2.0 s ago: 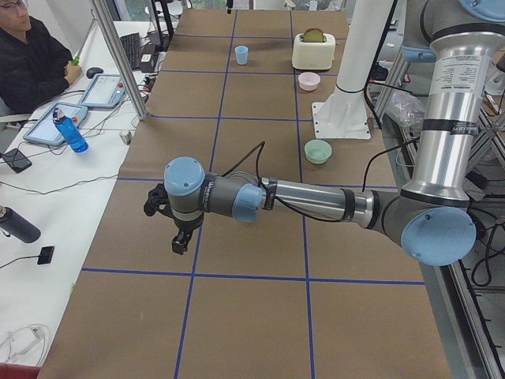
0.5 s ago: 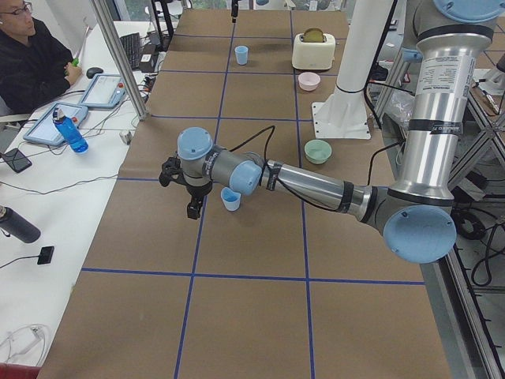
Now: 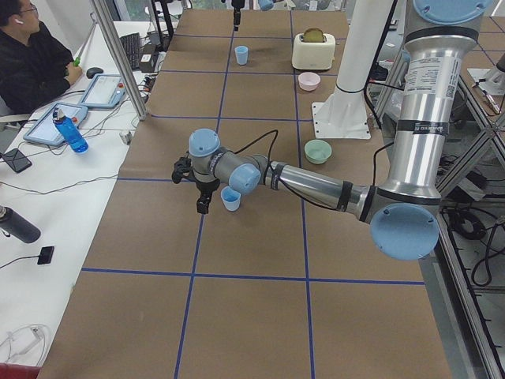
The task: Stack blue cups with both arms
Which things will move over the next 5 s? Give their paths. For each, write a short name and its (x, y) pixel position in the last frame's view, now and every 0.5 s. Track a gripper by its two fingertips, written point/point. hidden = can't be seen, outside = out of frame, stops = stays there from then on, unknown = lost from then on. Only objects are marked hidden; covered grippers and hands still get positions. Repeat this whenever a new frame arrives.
light blue cup: (231, 199) (231, 199) (231, 199) (231, 199) (231, 190) (231, 171) (233, 143) (236, 108) (238, 103) (241, 99) (240, 97)
robot's left gripper: (206, 212)/(215, 191) (214, 212)/(221, 192) (219, 210)/(226, 191) (223, 212)/(230, 194) (227, 208)/(231, 200) (231, 190)/(231, 190) (225, 140)/(225, 140) (236, 114)/(236, 114) (240, 106)/(240, 105) stops
robot's right gripper: (236, 30)/(235, 24) (236, 28)/(235, 22) (236, 28)/(235, 22) (235, 28)/(234, 22) (235, 28)/(234, 22) (235, 28)/(234, 22) (236, 35)/(235, 28) (237, 41)/(236, 34) (239, 45)/(238, 38) (240, 48)/(239, 41) (241, 50)/(240, 44)

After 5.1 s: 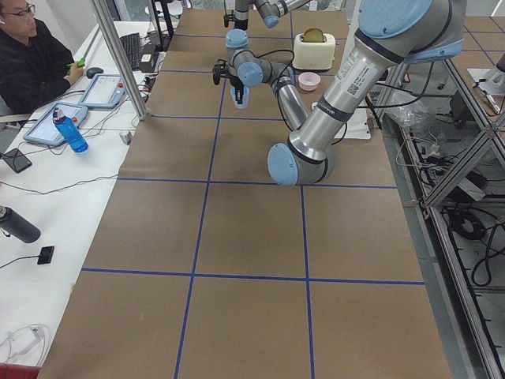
light blue cup: (240, 97) (242, 99) (244, 102) (246, 107) (247, 109) stops
light blue cup: hidden hidden (231, 51) (223, 45) (221, 44) (220, 43) (220, 44) (223, 50) (225, 57) (231, 69) (236, 78)
robot's left gripper: (240, 104)/(240, 103) (240, 104)/(240, 103) (245, 108)/(245, 108) (246, 113)/(246, 112) (247, 115)/(247, 115) (248, 116)/(248, 116) (247, 118)/(247, 113) (242, 116)/(245, 101) (223, 122)/(228, 106) (201, 138)/(208, 120) (189, 162)/(198, 141)
robot's right gripper: (241, 50)/(240, 46) (239, 50)/(239, 49) (231, 44)/(231, 44) (223, 39)/(223, 39) (221, 38)/(221, 38) (221, 37)/(221, 37) (220, 37)/(220, 37) (219, 35)/(219, 35) (224, 46)/(224, 46) (233, 64)/(233, 64) (239, 73)/(239, 73)

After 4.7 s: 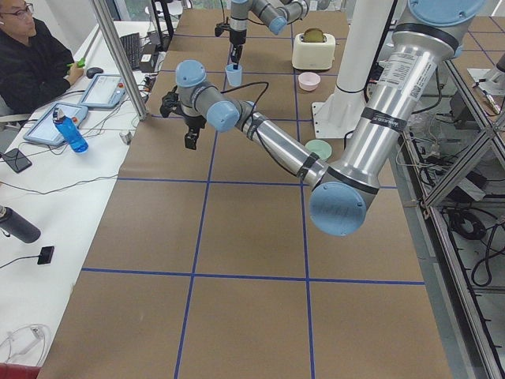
light blue cup: (234, 75) (237, 81) (241, 87) (243, 92) (245, 95) (246, 98) (247, 99) (247, 102) (248, 106) stops
robot's left gripper: (193, 149)/(202, 130) (188, 172)/(197, 149) (186, 185)/(196, 162) (187, 187)/(197, 164) (187, 188)/(197, 164) (187, 188)/(197, 164) (188, 188)/(197, 165) (188, 189)/(198, 165) (188, 189)/(198, 165) (189, 198)/(200, 175) (190, 211)/(202, 186)
robot's right gripper: (236, 69)/(236, 69) (241, 77)/(241, 76) (244, 81)/(244, 81) (244, 87)/(244, 87) (246, 90)/(246, 90) (248, 91)/(248, 91) (248, 93)/(248, 92) (246, 94)/(248, 89) (232, 79)/(235, 71) (218, 45)/(218, 38) (221, 25)/(220, 17)

